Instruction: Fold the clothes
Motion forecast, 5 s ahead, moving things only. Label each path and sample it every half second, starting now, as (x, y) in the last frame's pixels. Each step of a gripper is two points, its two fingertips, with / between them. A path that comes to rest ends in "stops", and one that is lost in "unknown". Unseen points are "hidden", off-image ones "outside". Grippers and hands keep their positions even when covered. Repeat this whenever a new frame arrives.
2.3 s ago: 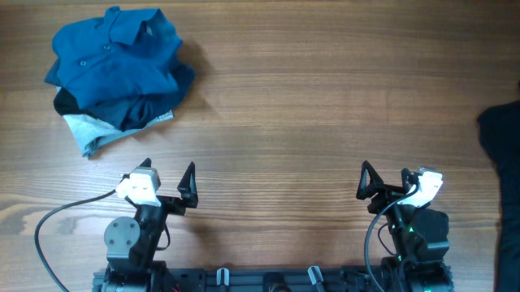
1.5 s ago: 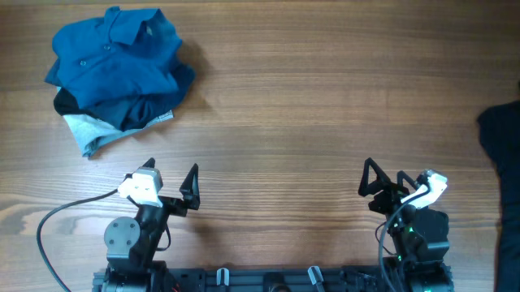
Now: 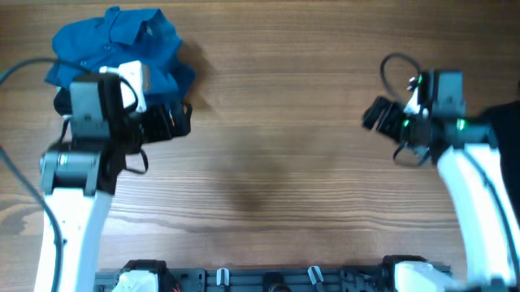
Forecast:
black polo shirt: (510, 187) (510, 187) (490, 176) (393, 132) (357, 130) (357, 130) (357, 130) (357, 130) (363, 135) (364, 136) (348, 142)
robot's left gripper: (146, 113)/(189, 107) (154, 112)/(195, 107) (158, 112)/(198, 108) (154, 114)/(195, 110) (154, 108)/(194, 106) (156, 108)/(196, 105) (154, 93)/(196, 92) (153, 88)/(196, 87) (153, 86)/(196, 86) (221, 117)/(256, 121) (267, 143)/(270, 143)
robot's right gripper: (368, 115)/(404, 135) (479, 109)/(496, 135) (476, 120)/(477, 120) (273, 121)/(273, 120) (348, 97)/(383, 108) (444, 151)/(449, 163) (445, 140)/(462, 171) (429, 183)/(436, 204) (490, 203)/(491, 206) (463, 168)/(470, 188) (445, 154)/(453, 173)

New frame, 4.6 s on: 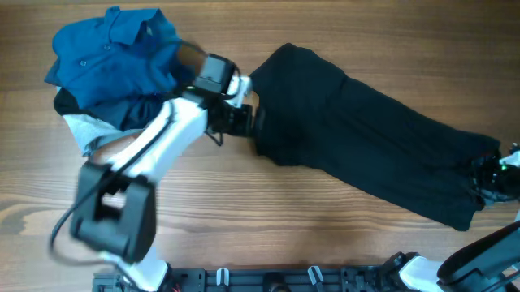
black polo shirt: (364, 136) (344, 144) (324, 151) (305, 159) (307, 159) (310, 159) (311, 156) (313, 122) (315, 122) (307, 120) (309, 108)
robot's left gripper: (231, 125)/(265, 129) (256, 148)/(256, 148) (184, 153)/(191, 153) (186, 150)/(198, 149) (171, 157)/(190, 154) (210, 136)/(210, 136) (211, 124)/(211, 124) (207, 91)/(207, 91) (216, 78)/(216, 78) (217, 74)/(217, 74) (205, 60)/(205, 60)
robot's right gripper: (455, 159)/(462, 179) (449, 158)/(458, 179) (449, 160)/(457, 181) (425, 148)/(433, 165) (419, 162)/(432, 187) (391, 191)/(399, 209) (381, 186)/(387, 202) (425, 128)/(425, 128) (411, 147)/(422, 168) (376, 149)/(383, 158) (418, 104)/(418, 104)

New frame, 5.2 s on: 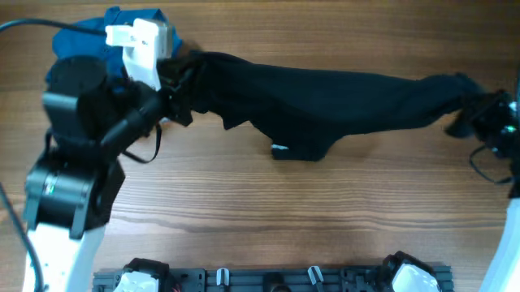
black polo shirt: (313, 101) (258, 150) (253, 140) (250, 115) (239, 104) (230, 94) (234, 88) (275, 100) (331, 127) (326, 143) (318, 118)
robot's left gripper: (202, 59)/(202, 59) (206, 64)/(206, 64) (217, 34)/(217, 34) (215, 2)/(215, 2) outside outside outside outside (195, 58)/(195, 58) (216, 27)/(216, 27) (202, 21)/(244, 29)
robot's right gripper: (467, 97)/(467, 97) (441, 116)/(457, 134) (311, 135)/(328, 134) (245, 152)/(261, 137) (256, 134)/(274, 126) (234, 152)/(255, 136) (268, 134)/(268, 133) (406, 101)/(407, 101) outside (462, 92)/(462, 92) (423, 69)/(454, 84)

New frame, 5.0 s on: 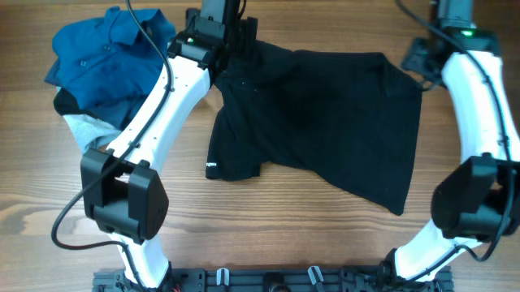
black polo shirt: (318, 118) (316, 119) (314, 119) (299, 124) (300, 121) (311, 114) (312, 114) (307, 122) (302, 129) (298, 118) (298, 118)
robot's left gripper: (204, 19)/(245, 27) (192, 108)/(231, 111) (213, 159)/(218, 159) (172, 154)/(172, 154) (170, 153)/(170, 153) (182, 149)/(192, 147) (255, 183)/(263, 182) (198, 166)/(199, 166) (193, 162)/(193, 162) stops
robot's right gripper: (418, 65)/(450, 79) (392, 137)/(417, 153) (382, 155)/(407, 171) (385, 159)/(400, 172) (434, 133)/(440, 138) (401, 157)/(419, 177) (397, 154)/(413, 174) (396, 155)/(413, 175) (394, 156)/(403, 166) (399, 98)/(406, 110) (370, 151)/(384, 166)

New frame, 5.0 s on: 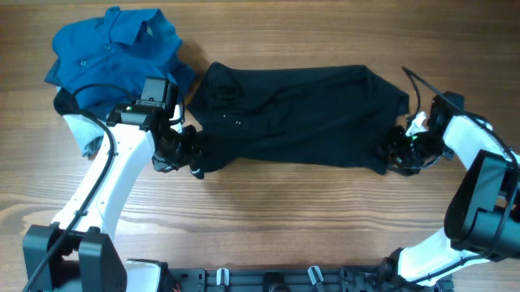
black polo shirt: (298, 118) (305, 128) (320, 152) (320, 156) (320, 156) (321, 155) (328, 153) (335, 150) (331, 140) stops
robot's left gripper: (193, 160)/(194, 159) (200, 185)/(200, 185) (200, 209)/(217, 204) (199, 143)/(220, 136) (203, 138)/(225, 130) (202, 138)/(226, 129) (214, 117)/(234, 113) (250, 121)/(266, 123) (272, 58)/(272, 58) (259, 32)/(259, 32) (206, 63)/(239, 55)
robot's right gripper: (370, 153)/(382, 165) (456, 148)/(456, 148) (468, 151)/(483, 173) (397, 95)/(414, 108) (370, 90)/(390, 96) (384, 94)/(384, 94) (433, 74)/(433, 74) (426, 83)/(429, 84) (424, 88)/(426, 89) (422, 88)/(424, 89) (435, 88)/(437, 89)

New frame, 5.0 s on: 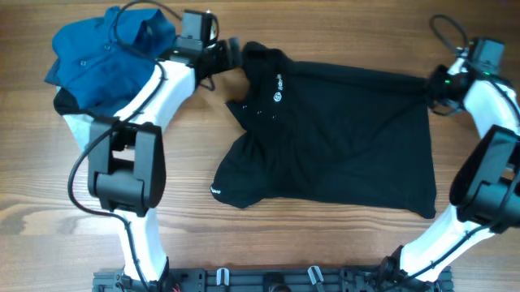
black polo shirt: (329, 136) (330, 136) (330, 136) (330, 136) (315, 132) (289, 125) stops
robot's left gripper: (206, 63)/(239, 55) (235, 98)/(248, 98) (207, 91)/(221, 90) (238, 113)/(247, 113) (204, 80)/(208, 80) (188, 97)/(210, 99) (190, 121)/(216, 121) (191, 117)/(219, 117) (190, 118)/(219, 118) (159, 148)/(193, 139) (193, 171)/(194, 171)
robot's right gripper: (435, 88)/(437, 89) (442, 96)/(461, 117) (430, 106)/(449, 128) (428, 108)/(447, 131) (428, 109)/(446, 131) (378, 95)/(395, 105) (386, 95)/(406, 105) (394, 99)/(394, 99) (402, 53)/(419, 60) (413, 90)/(435, 108) (377, 170)/(396, 192)

